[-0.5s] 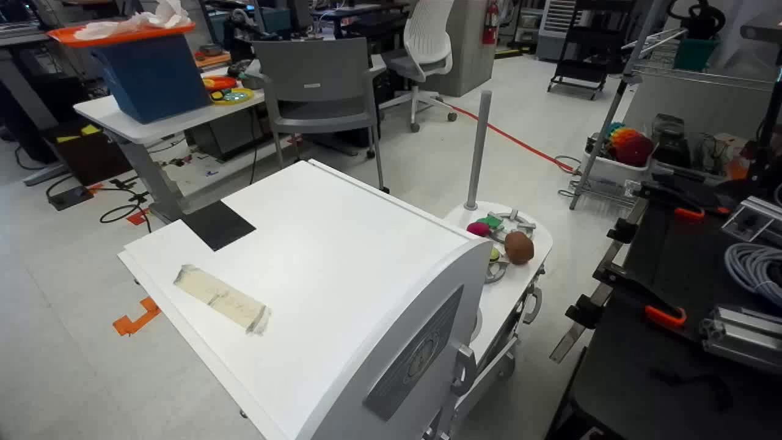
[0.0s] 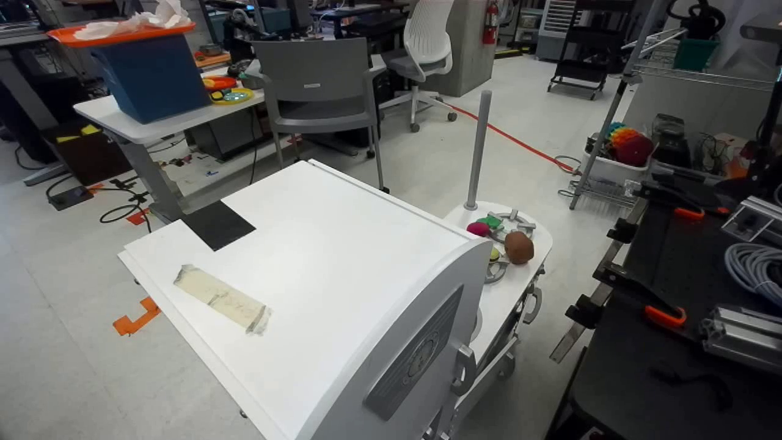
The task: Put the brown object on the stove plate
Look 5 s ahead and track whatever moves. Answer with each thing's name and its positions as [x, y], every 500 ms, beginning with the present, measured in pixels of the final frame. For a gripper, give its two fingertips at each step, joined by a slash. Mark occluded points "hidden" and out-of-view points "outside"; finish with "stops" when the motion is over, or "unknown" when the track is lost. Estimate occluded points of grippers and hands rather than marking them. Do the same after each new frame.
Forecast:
brown plush ball: [519, 248] [519, 248] [519, 248] [519, 248] [519, 248] [521, 248] [523, 246] [524, 239] [520, 220] [518, 207] [515, 212]
gripper: outside outside/[680, 5] [615, 116]/[591, 133] [562, 183]/[539, 201] [541, 214]/[522, 234] [531, 224]/[513, 244] [527, 236]/[518, 246] [523, 234]/[519, 237] [518, 209]/[514, 212] [519, 200]/[514, 202] [518, 207]/[513, 209]

